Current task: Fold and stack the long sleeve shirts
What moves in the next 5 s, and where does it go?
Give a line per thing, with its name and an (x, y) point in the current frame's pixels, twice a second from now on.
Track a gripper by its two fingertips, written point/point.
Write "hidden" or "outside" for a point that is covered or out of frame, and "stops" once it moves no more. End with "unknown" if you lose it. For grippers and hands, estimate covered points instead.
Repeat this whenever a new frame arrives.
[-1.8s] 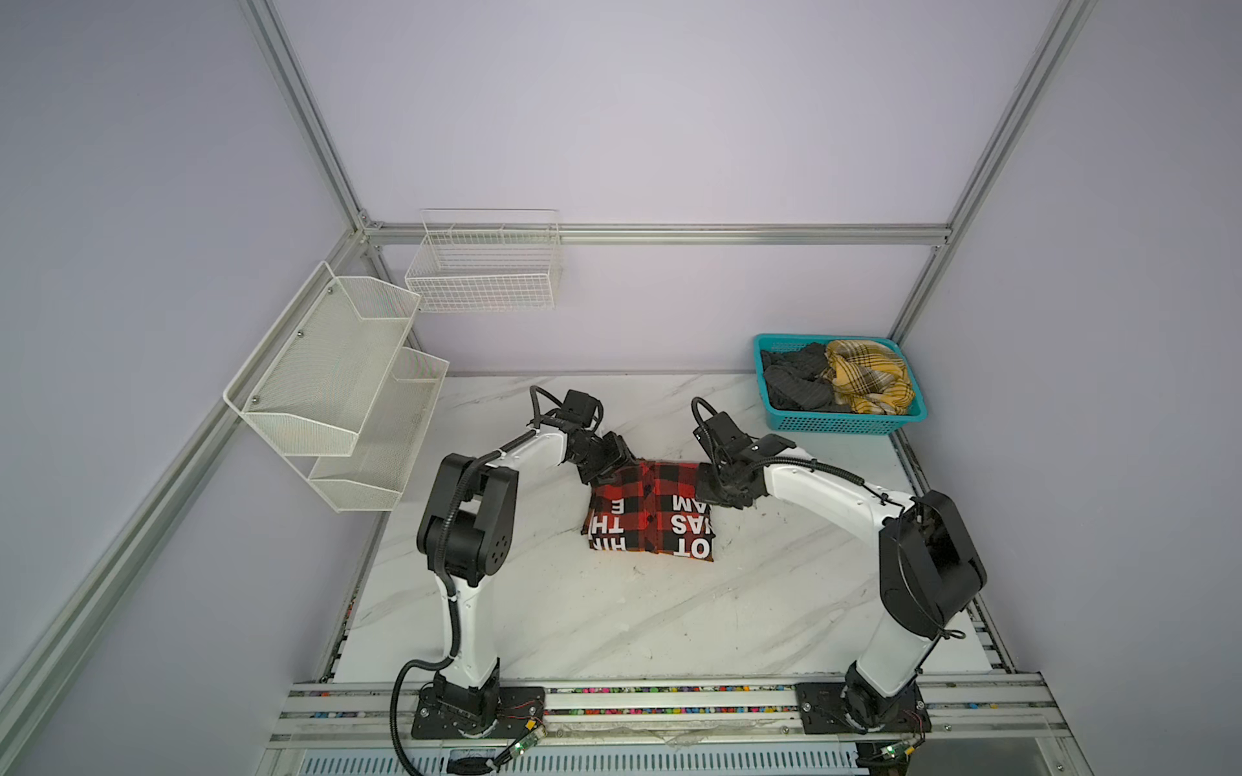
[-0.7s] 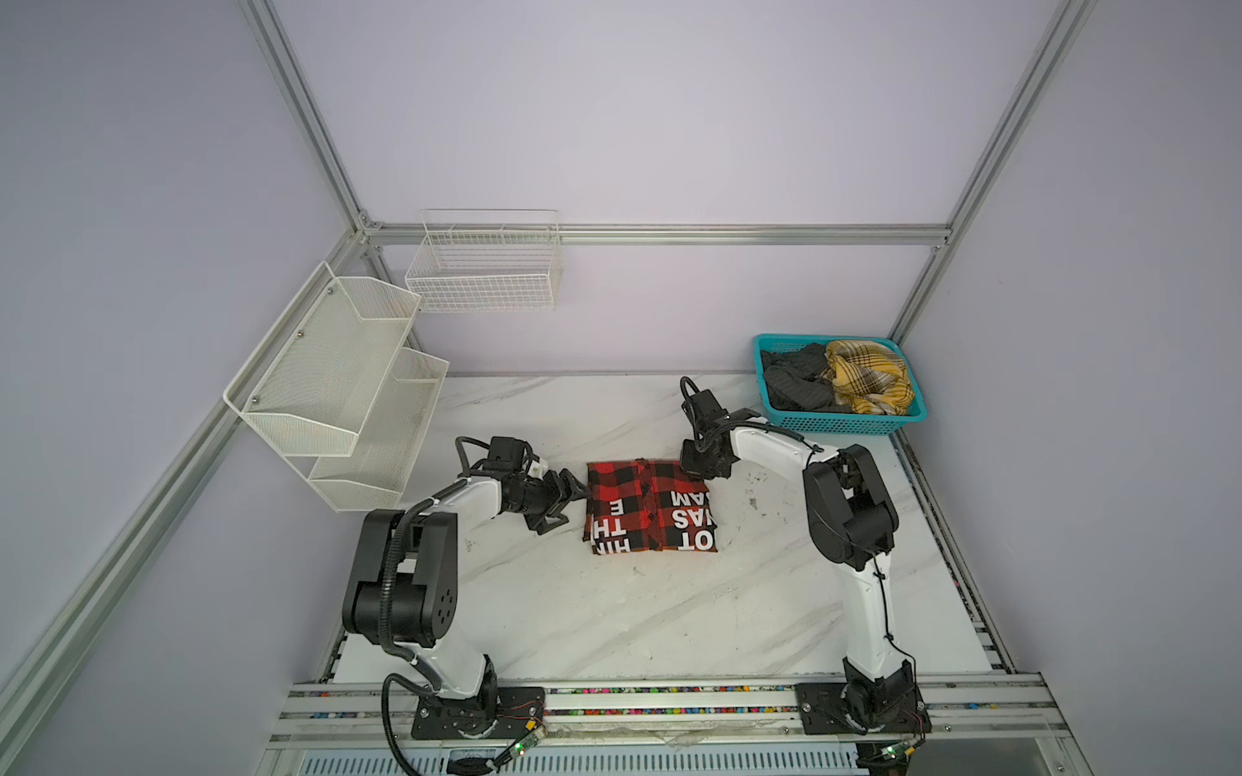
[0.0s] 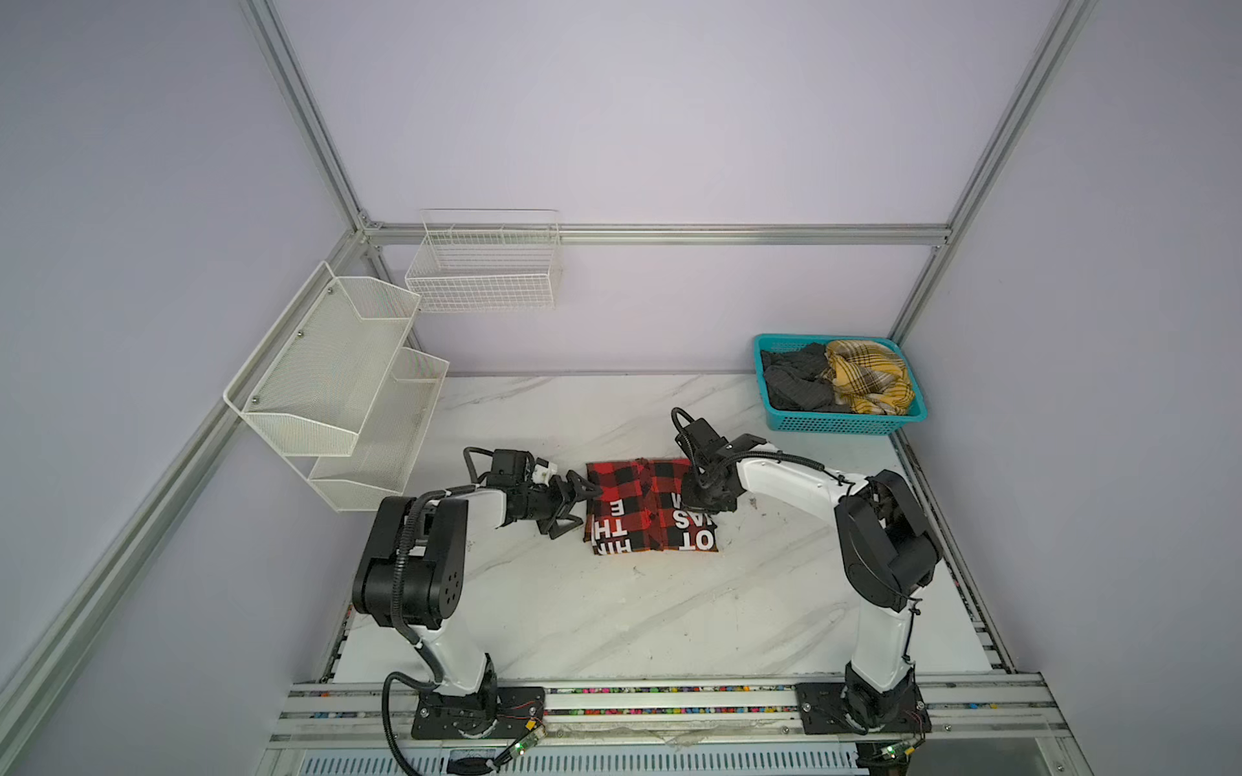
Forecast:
red and black plaid shirt: (650, 506) (650, 506) (652, 506) (648, 505) (584, 484) (548, 479) (563, 509) (569, 511) (574, 512) (591, 516) (613, 518)
robot's left gripper: (582, 521)/(601, 494) (595, 516)/(610, 490) (613, 514)/(622, 498) (620, 514)/(621, 512) (561, 475)/(562, 474) (493, 445)/(494, 445) (614, 503)/(653, 514) (502, 475)/(544, 454) (520, 488)/(544, 466) (536, 505)/(561, 482) (553, 508)/(580, 482)
robot's right gripper: (695, 507)/(697, 507) (696, 513)/(697, 513) (695, 513)/(696, 513) (694, 510)/(695, 510) (693, 472)/(694, 473) (726, 466)/(727, 467) (761, 453)/(771, 459) (659, 467)/(680, 469) (585, 478)/(609, 477) (608, 487)/(609, 487) (643, 481)/(644, 481)

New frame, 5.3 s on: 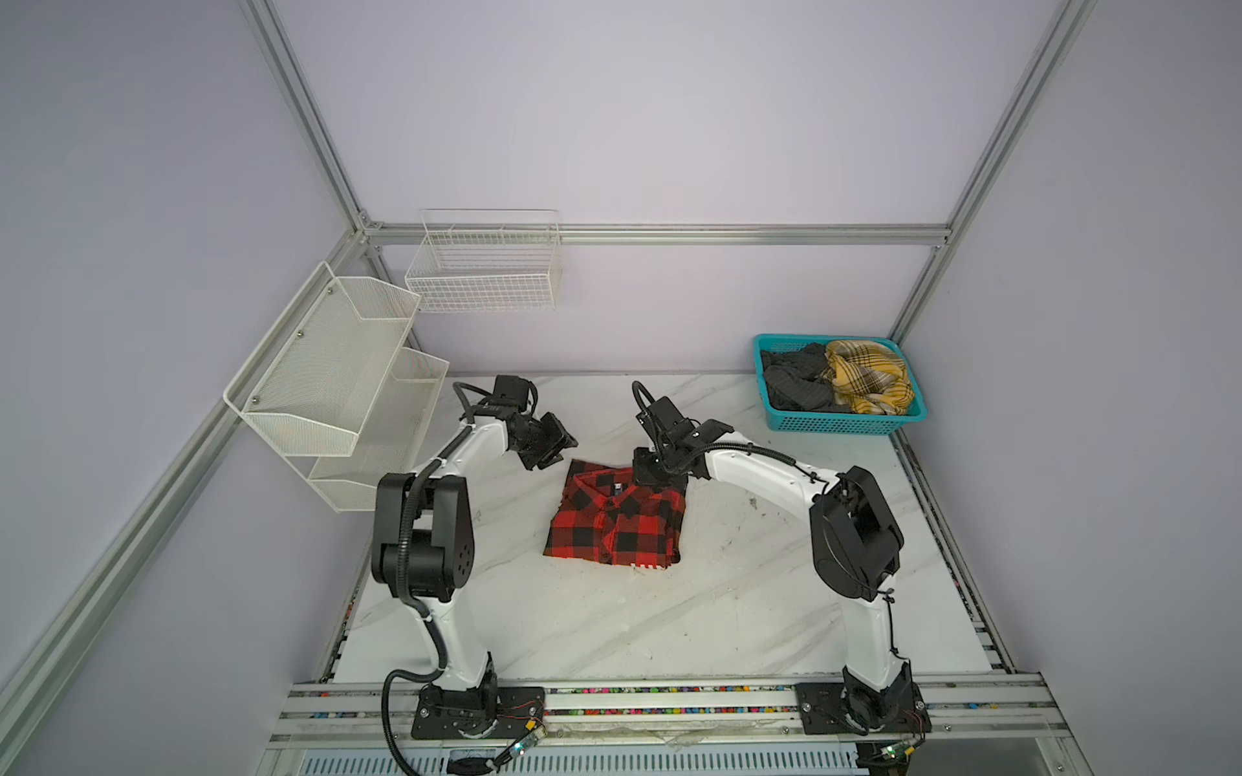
red and black plaid shirt: (617, 516) (617, 516) (624, 514) (630, 511) (636, 506) stops
robot's left gripper: (565, 455)/(577, 443) (582, 448)/(582, 448) (582, 477)/(582, 477) (581, 482)/(582, 481) (568, 466)/(579, 458) (603, 503)/(608, 499) (588, 524)/(590, 523) (579, 500)/(583, 497) (600, 494)/(606, 490) (588, 489)/(599, 482) (615, 521)/(622, 518)
robot's right gripper: (641, 476)/(642, 476) (640, 473)/(641, 474) (645, 474)/(646, 474) (666, 460)/(667, 460) (645, 449)/(664, 453) (663, 471)/(676, 473) (662, 495)/(671, 495) (657, 462)/(665, 463) (663, 476)/(669, 477) (666, 468)/(678, 469) (668, 510)/(674, 509)

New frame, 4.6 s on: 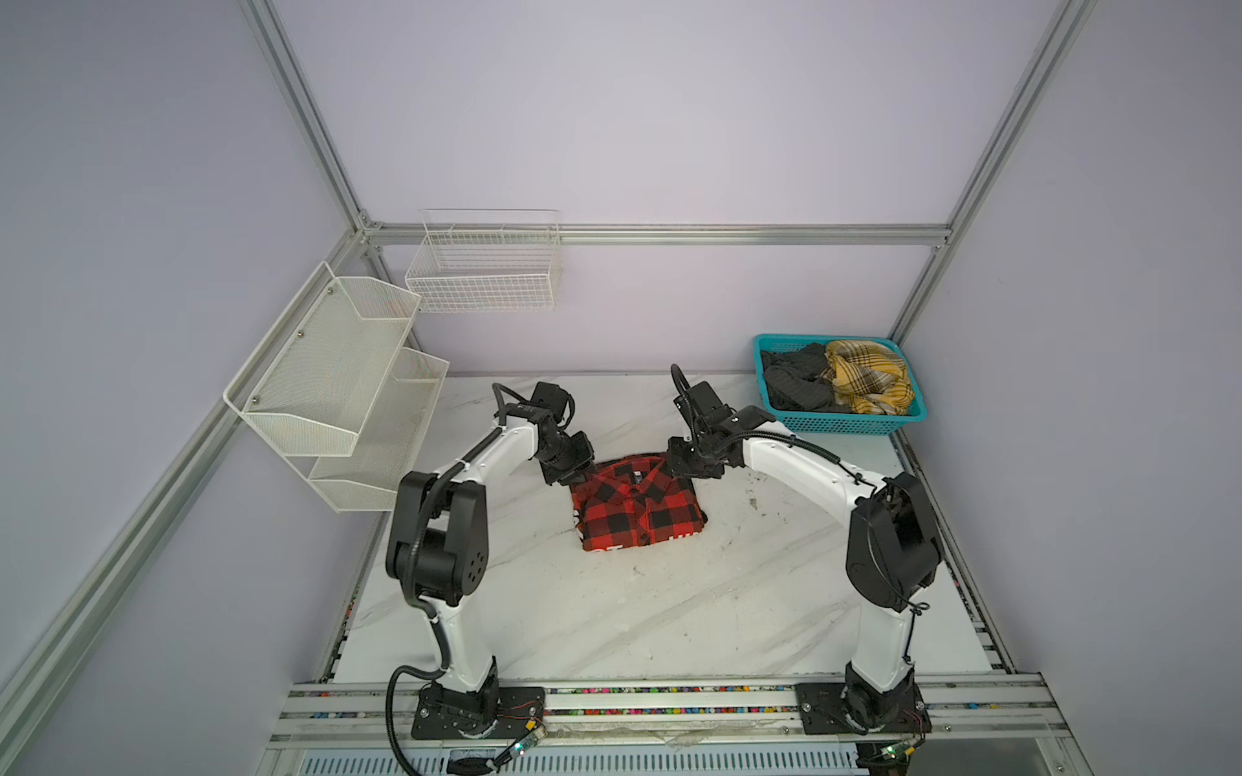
red and black plaid shirt: (639, 502) (637, 502) (633, 502) (619, 501) (619, 501) (621, 500) (624, 499) (592, 475) (552, 445) (527, 426) (519, 421)
robot's left gripper: (588, 478)/(600, 471) (615, 530)/(621, 527) (597, 528)/(613, 521) (530, 500)/(557, 479) (547, 530)/(572, 506) (564, 515)/(578, 499) (576, 508)/(577, 508) (567, 507)/(568, 507) (517, 449)/(518, 448) (479, 423)/(480, 423) (468, 409)/(468, 409)
robot's right gripper: (669, 469)/(681, 470) (668, 514)/(673, 514) (662, 512)/(668, 513) (678, 462)/(684, 463) (686, 475)/(692, 477) (687, 481)/(694, 483) (687, 483)/(694, 485) (695, 489)/(701, 490) (698, 484)/(704, 486) (695, 483)/(701, 484) (701, 491)/(707, 493)

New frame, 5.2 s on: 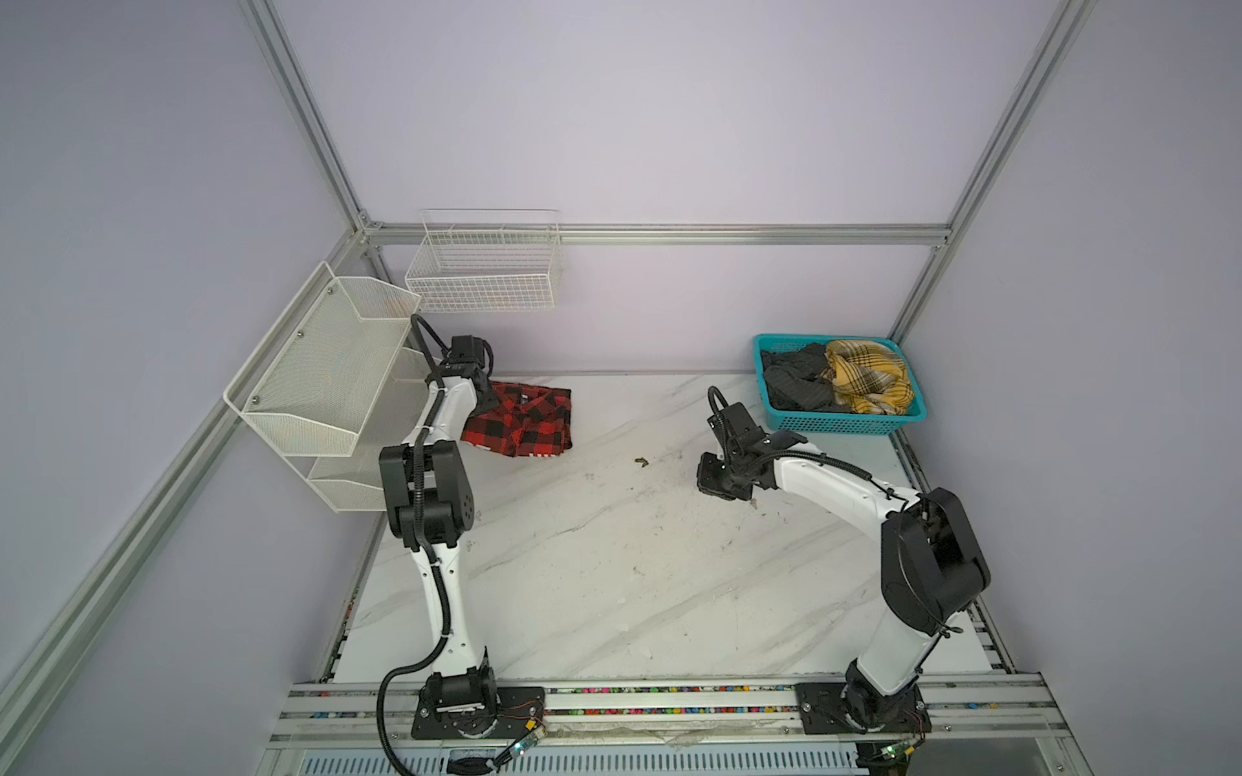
robot's left gripper: (461, 409)/(473, 405) (459, 403)/(478, 396) (556, 413)/(560, 412) (563, 436)/(566, 435) (559, 436)/(563, 435) (558, 420)/(577, 411) (497, 391)/(546, 375) (443, 494)/(491, 477) (448, 485)/(495, 470) (465, 479)/(512, 471) (468, 476)/(515, 470)
robot's right gripper: (700, 486)/(707, 488) (696, 477)/(707, 480) (693, 471)/(699, 473) (703, 464)/(709, 466) (712, 454)/(717, 456) (722, 430)/(730, 434) (762, 372)/(795, 384) (808, 419)/(846, 439) (811, 440)/(849, 456) (793, 446)/(837, 452) (791, 443)/(834, 448)

